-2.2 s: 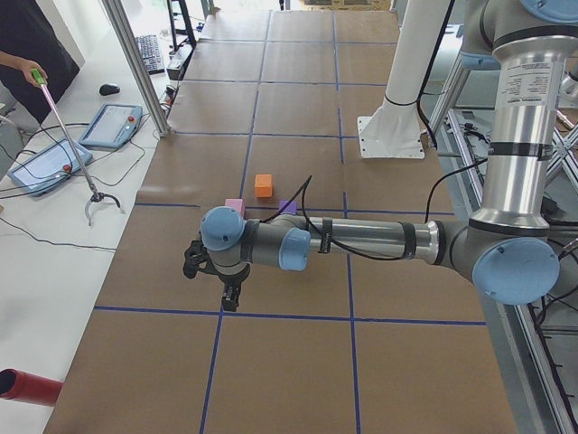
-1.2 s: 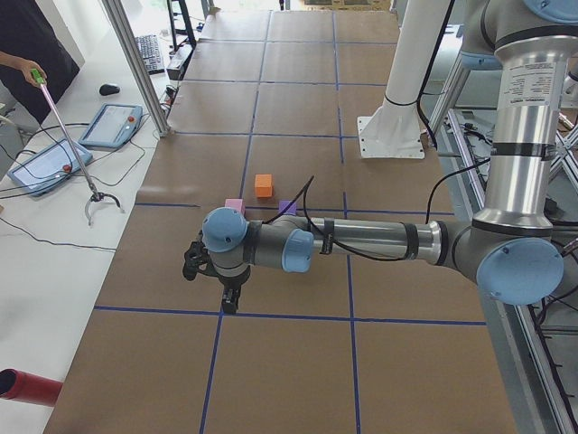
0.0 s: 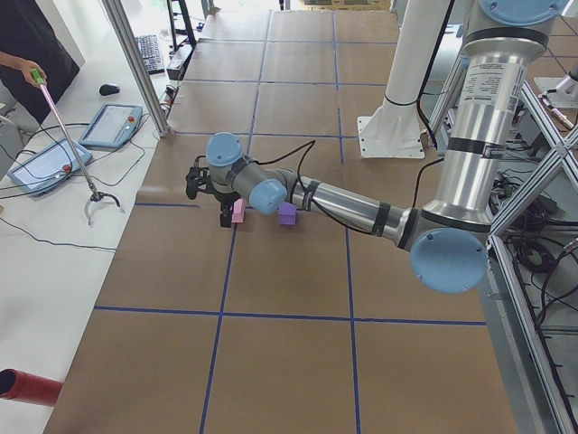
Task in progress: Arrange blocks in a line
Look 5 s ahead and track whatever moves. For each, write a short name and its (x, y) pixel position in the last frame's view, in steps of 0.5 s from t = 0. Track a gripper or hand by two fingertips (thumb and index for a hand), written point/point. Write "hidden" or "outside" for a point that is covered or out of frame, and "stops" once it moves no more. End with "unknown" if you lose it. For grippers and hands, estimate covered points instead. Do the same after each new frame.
orange block: hidden (264, 185) (264, 185) (264, 185) (264, 185) (264, 185) (264, 185) (264, 185) (263, 185) (259, 184) (248, 185)
robot's left gripper: (228, 226)/(231, 201) (243, 191)/(245, 169) (262, 187)/(262, 168) (264, 188)/(263, 169) (266, 191)/(264, 173) (267, 193)/(266, 175) (266, 194)/(266, 176) (264, 195)/(264, 178) (264, 194)/(265, 179) (261, 190)/(262, 179) (247, 193)/(249, 183)

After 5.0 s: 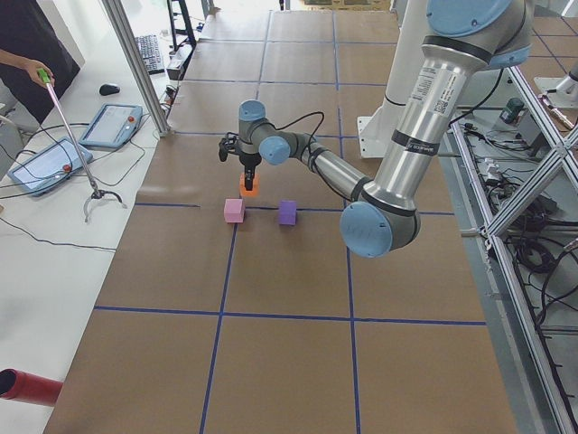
orange block: (248, 184) (247, 202) (249, 206) (251, 208) (251, 209) (252, 210) (253, 210) (254, 210) stops
reacher tool with green handle: (77, 147) (78, 147) (84, 148) (89, 151) stops
human hand on the left: (52, 75)/(51, 86) (56, 78)/(52, 88) (56, 65)/(57, 75) (55, 51)/(62, 62) (39, 58)/(44, 68) (17, 71)/(20, 79) outside outside outside outside outside
human hand on the right: outside (84, 38)/(90, 35) (66, 39)/(77, 42) (47, 40)/(63, 50) (54, 46)/(68, 56) (68, 53)/(79, 61) (73, 53)/(81, 59) (71, 48)/(78, 53) (69, 43)/(74, 47) (65, 54)/(72, 58) (61, 69)/(71, 73)
robot's left gripper: (247, 193)/(249, 182) (246, 208)/(249, 197) (252, 211)/(254, 199) (252, 214)/(253, 203) (250, 216)/(252, 205) (252, 217)/(253, 205) (255, 215)/(256, 204) stops

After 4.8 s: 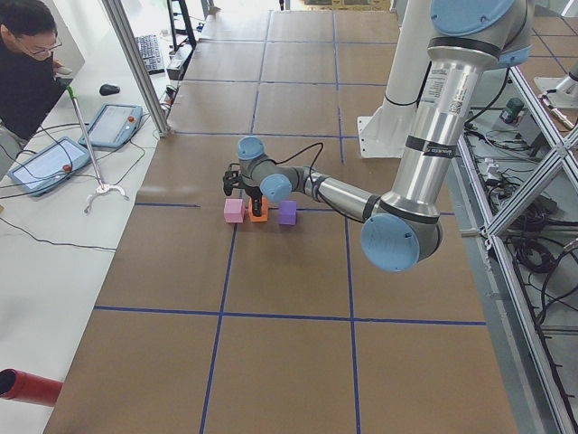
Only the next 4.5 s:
human hand on the left: outside outside outside outside (14, 123)/(11, 132) (21, 127)/(17, 135) (27, 130)/(21, 138) stops
human hand on the right: (61, 67)/(70, 71) (62, 73)/(72, 76) (64, 75)/(73, 77) (65, 77)/(74, 78) (66, 78)/(74, 79) (69, 77)/(73, 80) (71, 74)/(74, 78) (71, 74)/(74, 79) (70, 77)/(73, 81) (69, 79)/(73, 82)
robot's left gripper: (259, 216)/(259, 204) (259, 218)/(260, 205) (259, 219)/(260, 203) (260, 210)/(262, 190) (258, 201)/(260, 181) (245, 219)/(249, 196) (231, 252)/(238, 228) (224, 289)/(234, 261) (232, 302)/(242, 271) (247, 306)/(252, 274)

